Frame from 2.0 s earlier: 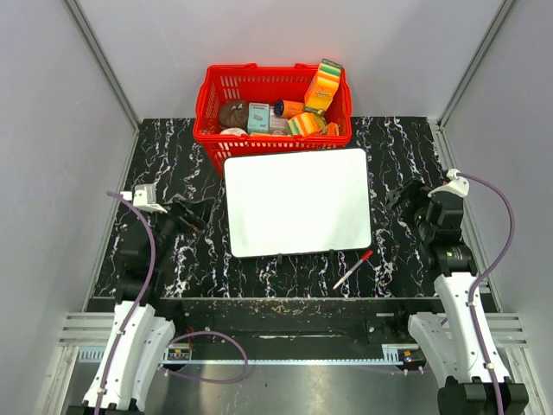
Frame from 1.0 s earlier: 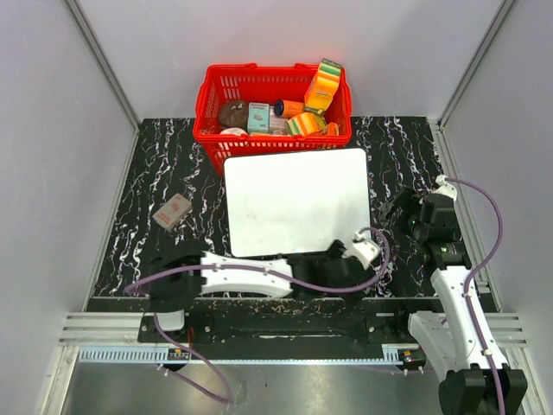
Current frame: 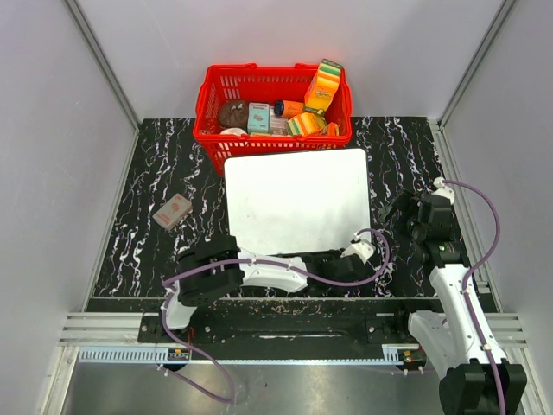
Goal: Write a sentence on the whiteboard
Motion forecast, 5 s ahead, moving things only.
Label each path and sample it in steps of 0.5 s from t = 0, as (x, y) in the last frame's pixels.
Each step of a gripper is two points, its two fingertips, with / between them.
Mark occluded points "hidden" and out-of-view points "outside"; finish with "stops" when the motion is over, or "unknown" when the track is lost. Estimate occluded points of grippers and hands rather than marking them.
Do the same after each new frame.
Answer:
white marker with red end: hidden (353, 270) (335, 257) (307, 239) (299, 230) (295, 225) (301, 221) (304, 221) (301, 231) (302, 239) (303, 240)
robot's left gripper: (341, 276)/(348, 282) (336, 285)/(336, 285) (329, 271)/(329, 271) (283, 237)/(283, 237) (283, 237)/(283, 237) (285, 240)/(285, 240) (284, 239)/(293, 247) (296, 235)/(298, 236) (294, 243)/(294, 243) (294, 251)/(294, 251) (293, 252)/(293, 252)
robot's right gripper: (382, 210)/(407, 224) (377, 209)/(402, 222) (367, 196)/(390, 200) (342, 207)/(349, 210) (299, 230)/(303, 228) (286, 224)/(287, 224) (296, 215)/(296, 215) (296, 220)/(296, 220) (295, 228)/(302, 223) (295, 237)/(296, 234) (294, 240)/(294, 239)

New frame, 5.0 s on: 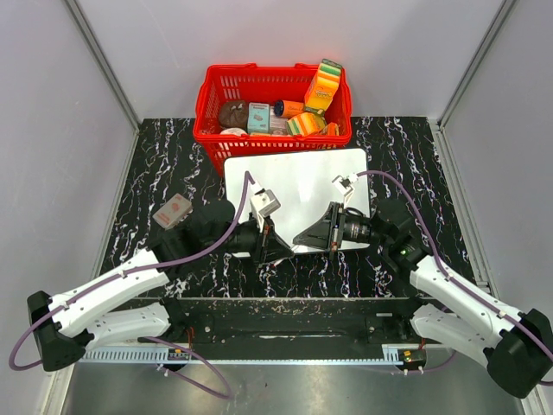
white marker with red end: (303, 240) (303, 241) (303, 241) (317, 238) (328, 234) (332, 231) (333, 230) (333, 228) (333, 228) (333, 228) (332, 221)
whiteboard: (298, 203) (298, 203) (298, 203) (298, 203) (298, 203) (298, 203) (298, 203) (298, 203) (300, 203) (312, 205) (318, 208)
robot's left gripper: (293, 252)/(293, 252) (293, 252)/(293, 253) (293, 252)/(293, 253) (277, 235)/(294, 253) (247, 228)/(265, 232) (219, 215)/(236, 212) (221, 211)/(239, 207) (230, 196)/(245, 195) (241, 198)/(244, 198) (252, 202)/(253, 202) (260, 207)/(260, 208)
robot's right gripper: (294, 240)/(294, 239) (293, 243)/(294, 241) (293, 244)/(294, 242) (305, 237)/(307, 236) (318, 234)/(321, 233) (324, 229)/(327, 229) (324, 229)/(327, 229) (324, 227)/(328, 227) (324, 227)/(328, 227) (324, 227)/(327, 227) (325, 222)/(328, 221)

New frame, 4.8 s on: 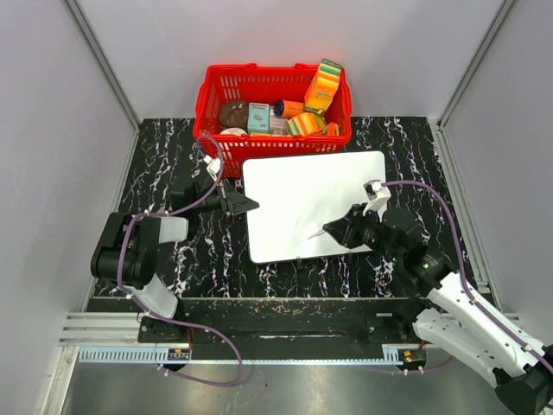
white marker with red end: (333, 227) (329, 206) (324, 180) (316, 166) (307, 164) (298, 166) (294, 169) (295, 172) (297, 174) (299, 172) (299, 168)
robot's left gripper: (259, 205)/(259, 205) (263, 210)/(264, 211) (266, 212)/(267, 213) stops
robot's right gripper: (325, 226)/(328, 225) (319, 206)/(322, 205) (311, 173)/(315, 172) (306, 166)/(310, 164) (288, 164)/(293, 162) (283, 164)/(287, 162) (279, 166)/(284, 165) (281, 167)/(285, 166) (285, 173)/(289, 172) (287, 176)/(291, 174) (287, 164)/(291, 163)

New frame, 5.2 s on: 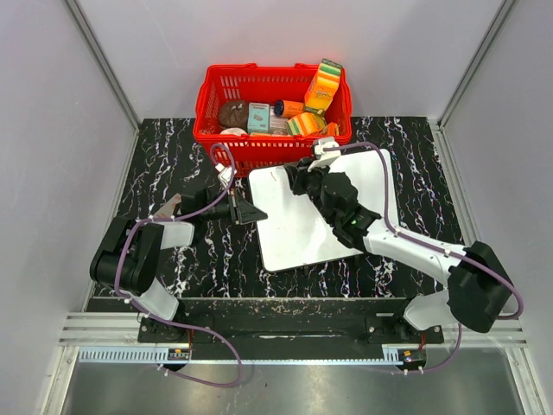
white marker with red end: (299, 166) (298, 167) (299, 170) (299, 174) (300, 176) (302, 182) (306, 182) (305, 175) (307, 174) (305, 177) (307, 180)
robot's right gripper: (286, 164)/(291, 163) (287, 166)/(291, 165) (288, 170)/(292, 169) (288, 174)/(292, 173) (288, 176)/(292, 176) (291, 182)/(295, 181) (295, 182)/(299, 182) (294, 175)/(298, 174) (296, 173)/(300, 172) (294, 176)/(298, 176) (297, 181)/(301, 180)

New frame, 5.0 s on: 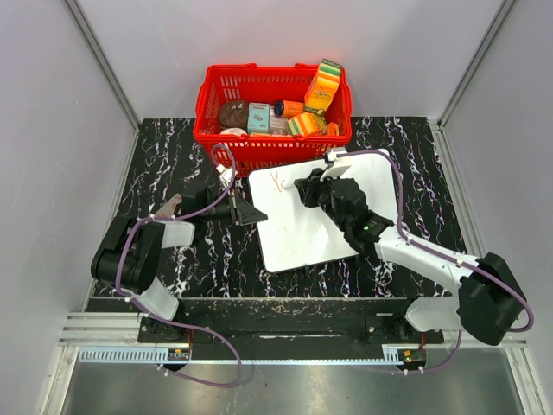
white marker with red end: (308, 180) (311, 175) (307, 171) (316, 174) (315, 172) (313, 171) (314, 174) (317, 177) (319, 171) (320, 172) (321, 175)
robot's right gripper: (297, 181)/(301, 180) (300, 175)/(304, 174) (296, 171)/(300, 171) (307, 172)/(311, 171) (305, 170)/(309, 170) (303, 170)/(307, 169) (303, 175)/(307, 174) (306, 178)/(310, 178) (308, 170)/(312, 169) (309, 171)/(313, 170) (310, 176)/(314, 176)

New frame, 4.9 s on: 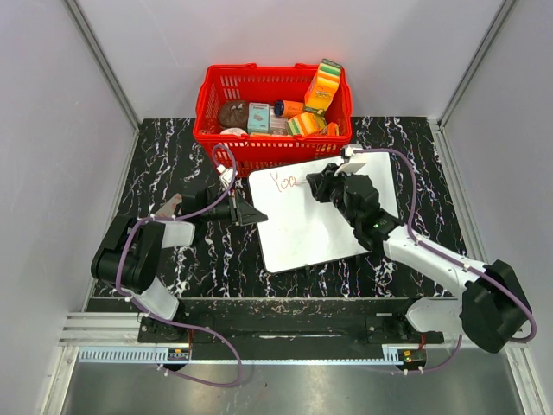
white marker with red end: (321, 175) (324, 177) (333, 166) (336, 167) (335, 167) (333, 170) (335, 174) (340, 172) (345, 165) (345, 164) (341, 167)
robot's right gripper: (309, 176)/(313, 175) (314, 177)/(318, 177) (323, 166)/(327, 166) (327, 168)/(331, 168) (325, 167)/(329, 167) (322, 170)/(326, 170) (325, 175)/(329, 175) (330, 172)/(334, 173) (336, 164)/(340, 164) (334, 165)/(339, 165) (330, 167)/(334, 167)

